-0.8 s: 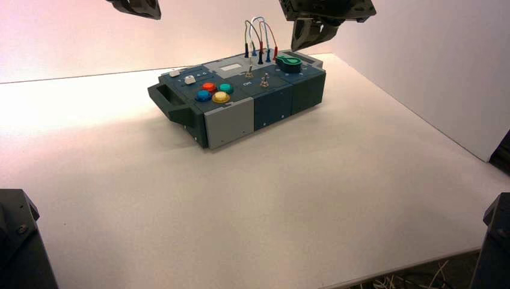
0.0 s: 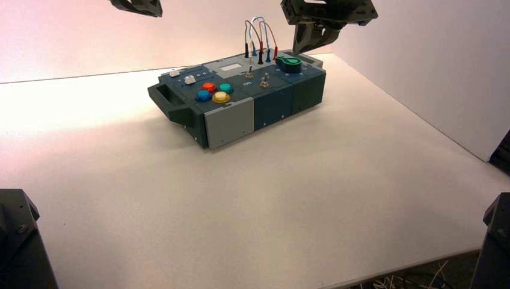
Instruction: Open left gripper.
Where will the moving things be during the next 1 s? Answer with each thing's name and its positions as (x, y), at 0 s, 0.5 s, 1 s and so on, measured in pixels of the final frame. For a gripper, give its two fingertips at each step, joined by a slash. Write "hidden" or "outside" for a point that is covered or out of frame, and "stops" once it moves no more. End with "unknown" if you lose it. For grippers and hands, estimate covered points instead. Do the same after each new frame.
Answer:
robot's left gripper: (150, 10)/(159, 11) (129, 17)/(185, 18) (133, 30)/(187, 33)

